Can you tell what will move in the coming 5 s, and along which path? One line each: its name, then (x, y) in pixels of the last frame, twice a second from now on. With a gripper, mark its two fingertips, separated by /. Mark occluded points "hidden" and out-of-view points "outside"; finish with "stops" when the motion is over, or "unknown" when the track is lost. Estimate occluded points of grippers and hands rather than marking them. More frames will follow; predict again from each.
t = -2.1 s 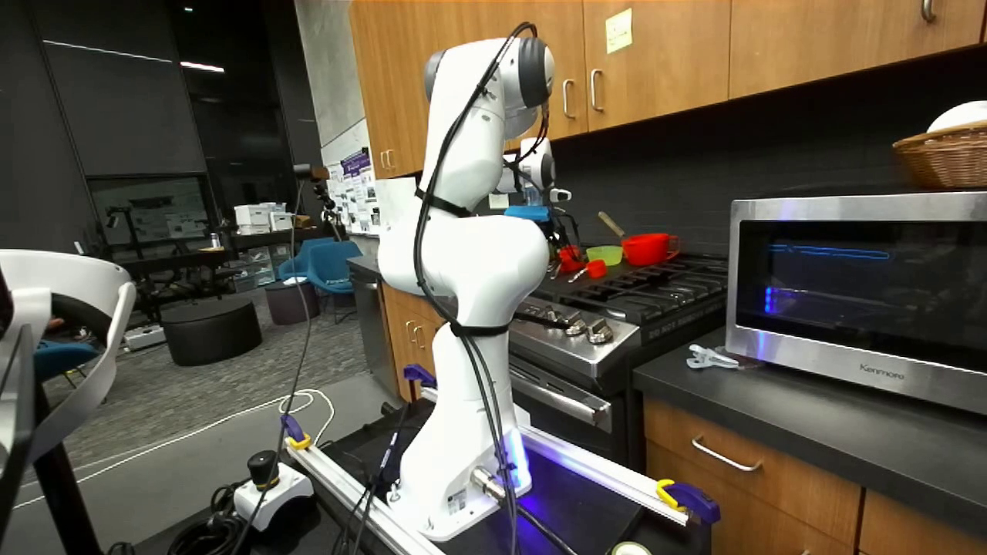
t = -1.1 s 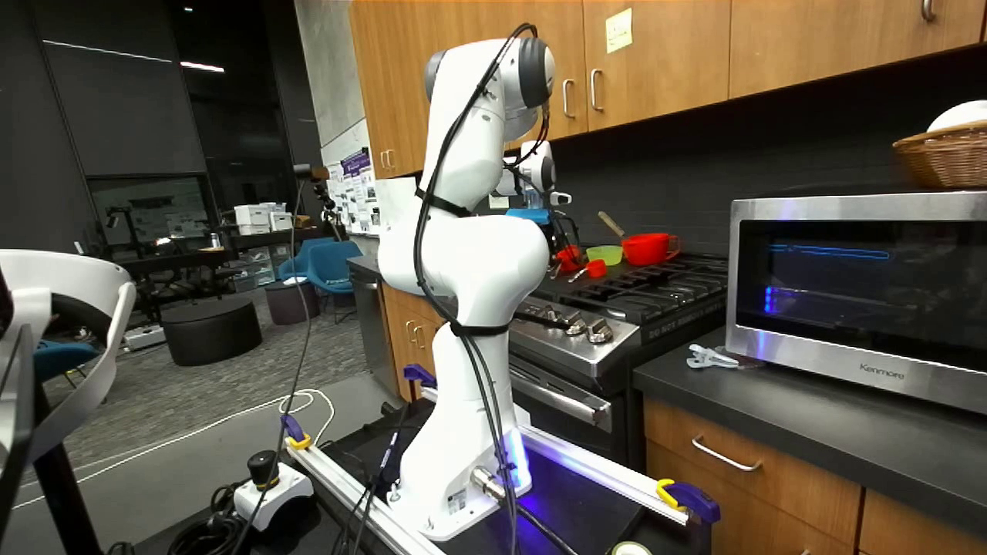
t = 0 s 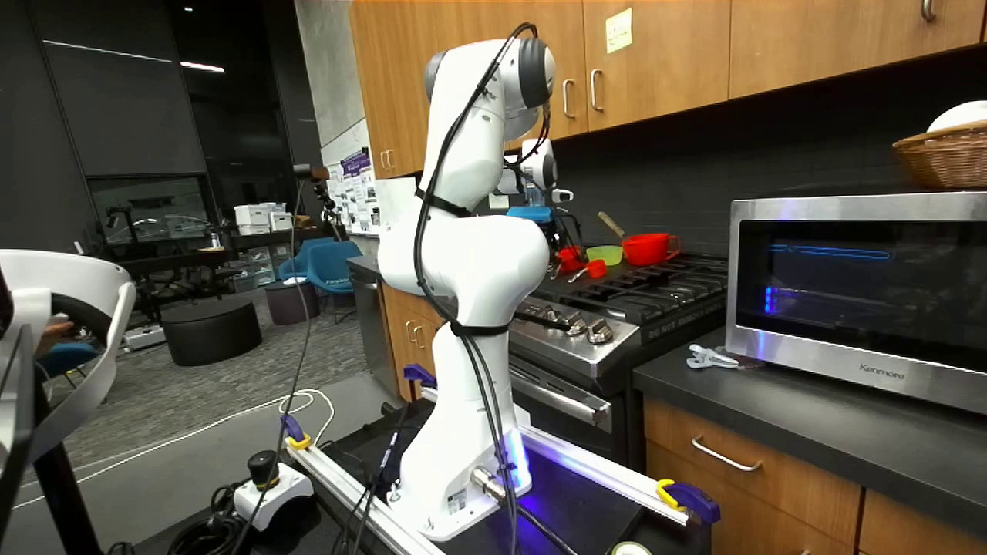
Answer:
gripper: (556, 262)/(540, 260) (554, 265)/(538, 264) (552, 265)/(539, 264) (548, 265)/(547, 265) (554, 262)/(544, 261) (558, 247)/(536, 246) (549, 247)/(526, 246) (559, 258)/(537, 257) (561, 262)/(540, 261) (558, 262)/(541, 261) (552, 257)/(534, 256)

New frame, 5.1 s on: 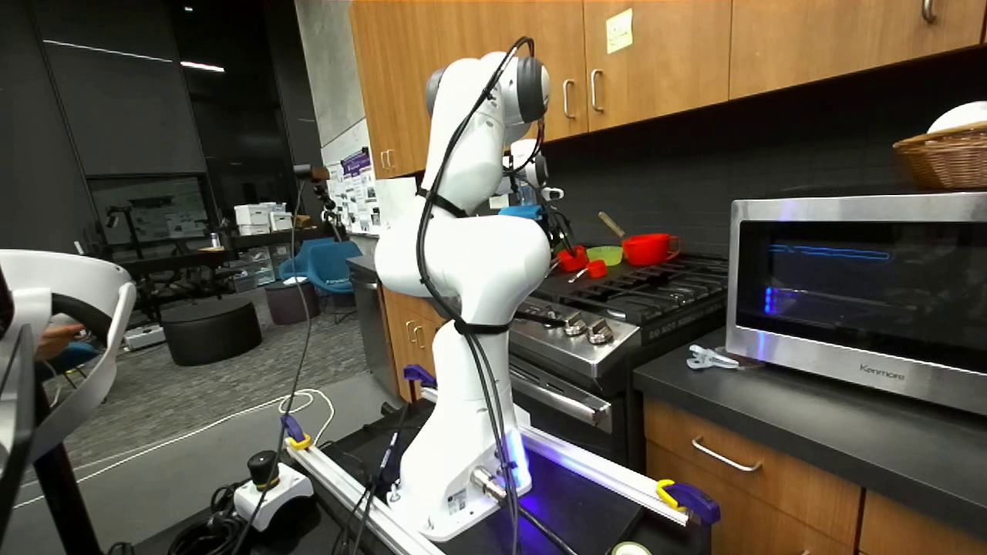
gripper: (552, 258)/(535, 257) (554, 264)/(538, 263) (551, 264)/(546, 264) (555, 263)/(550, 263) (560, 247)/(556, 247) (567, 245)/(562, 245) (576, 258)/(571, 258) (574, 261)/(569, 261) (578, 261)/(562, 261) (573, 248)/(552, 249) (561, 245)/(539, 245)

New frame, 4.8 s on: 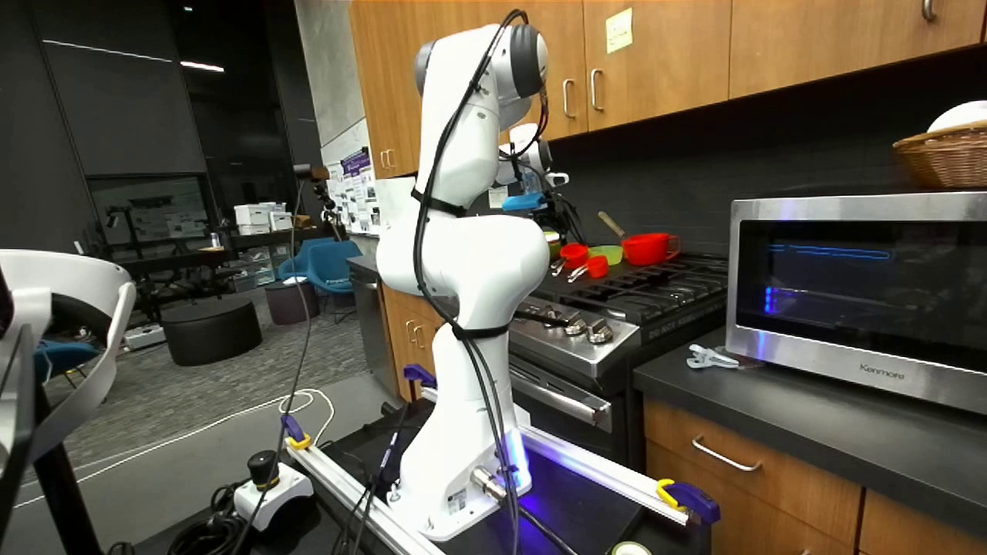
gripper: (565, 245)/(543, 245) (558, 247)/(536, 247) (551, 257)/(528, 255) (552, 259)/(529, 257) (563, 256)/(539, 253) (567, 259)/(543, 257) (567, 260)/(543, 258) (577, 263)/(553, 261) (576, 262)/(564, 261) stops

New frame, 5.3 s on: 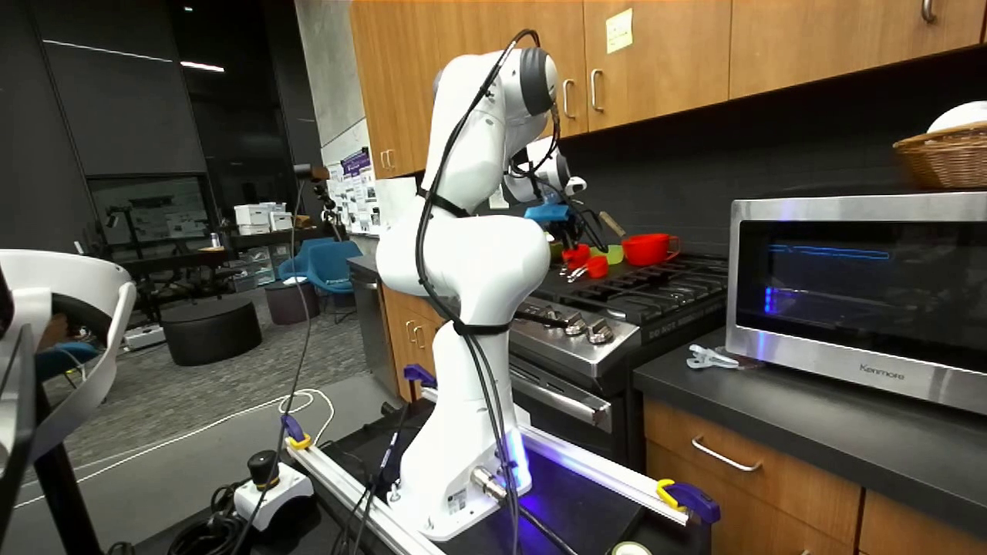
gripper: (577, 249)/(569, 249) (579, 241)/(565, 241) (571, 260)/(552, 259) (563, 272)/(553, 271) (564, 273)/(552, 272) (570, 262)/(546, 260) (572, 257)/(548, 255) (576, 259)/(552, 257) stops

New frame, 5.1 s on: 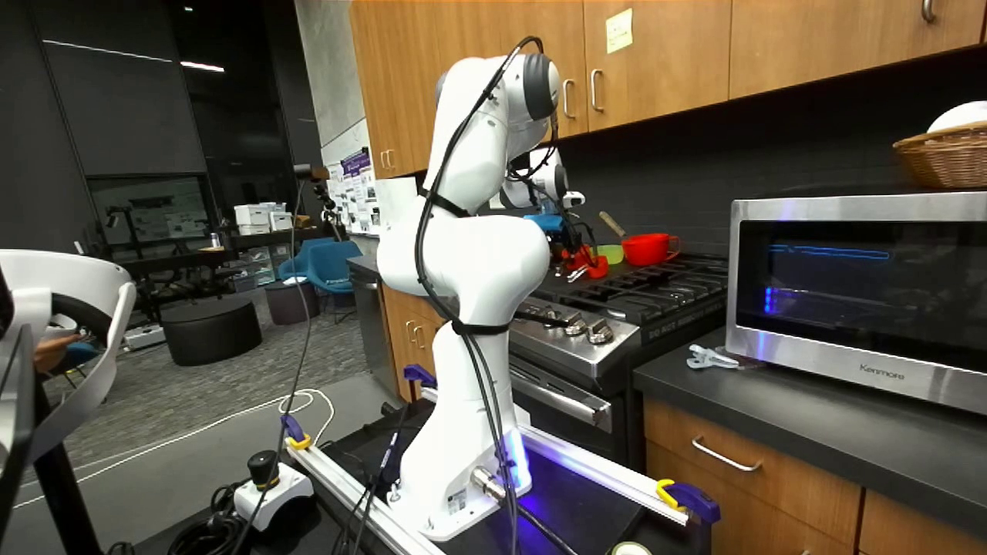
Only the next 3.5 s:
medium red measuring cup: (575, 253) (575, 253) (574, 249) (569, 246) (561, 246) (555, 247) (554, 259) (556, 266)
gripper: (573, 262)/(558, 261) (568, 264)/(563, 263) (568, 259)/(564, 259) (565, 248)/(561, 248) (554, 250)/(550, 250) (545, 255)/(540, 255) (540, 266)/(536, 266) (543, 271)/(538, 271)

